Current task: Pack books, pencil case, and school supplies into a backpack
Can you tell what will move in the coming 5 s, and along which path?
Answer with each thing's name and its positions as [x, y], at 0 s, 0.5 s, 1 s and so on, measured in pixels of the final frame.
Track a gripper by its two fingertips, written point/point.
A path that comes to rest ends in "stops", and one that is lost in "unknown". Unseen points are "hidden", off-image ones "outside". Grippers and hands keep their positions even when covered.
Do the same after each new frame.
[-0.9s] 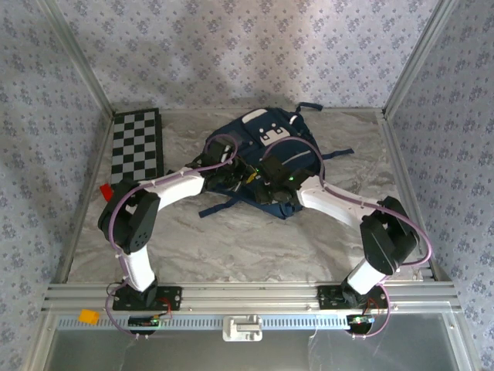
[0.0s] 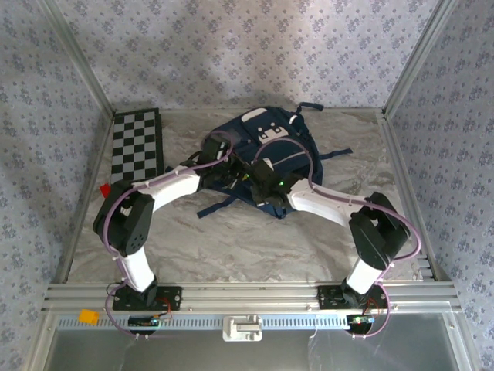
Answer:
navy blue backpack: [264, 159] [259, 155] [253, 152] [251, 150] [251, 150] [250, 150] [250, 151] [250, 150] [247, 154] [246, 160] [255, 162]
left gripper: [250, 171]/[245, 179] [244, 168]/[237, 179] [238, 166]/[229, 179] [234, 162]/[226, 174] [231, 157]/[226, 166] [230, 155]/[226, 163] [229, 154]/[225, 162] [228, 154]/[224, 162] [219, 154]/[215, 162] [214, 159]/[209, 167] [233, 169]/[226, 181]
right gripper: [247, 188]/[252, 178] [247, 186]/[252, 176] [248, 183]/[252, 173] [248, 182]/[252, 172] [248, 181]/[252, 170] [244, 177]/[248, 167] [239, 173]/[243, 164] [236, 172]/[239, 163] [242, 177]/[247, 168] [247, 186]/[252, 176] [231, 189]/[235, 179]

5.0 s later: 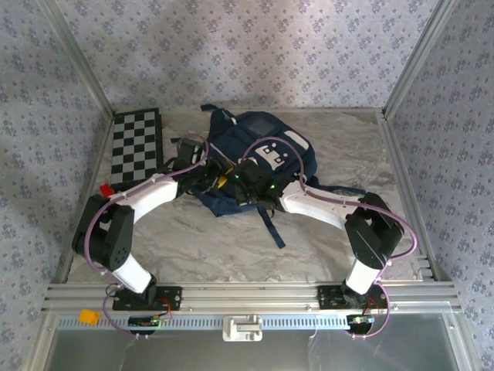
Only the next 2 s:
left gripper: [233, 169]/[226, 181] [232, 170]/[228, 175] [187, 172]/[183, 182] [137, 185]/[152, 184] [136, 182]/[151, 181]
right gripper: [231, 189]/[235, 179] [252, 186]/[256, 177] [296, 186]/[305, 179] [343, 185]/[359, 187] [344, 183]/[360, 185]

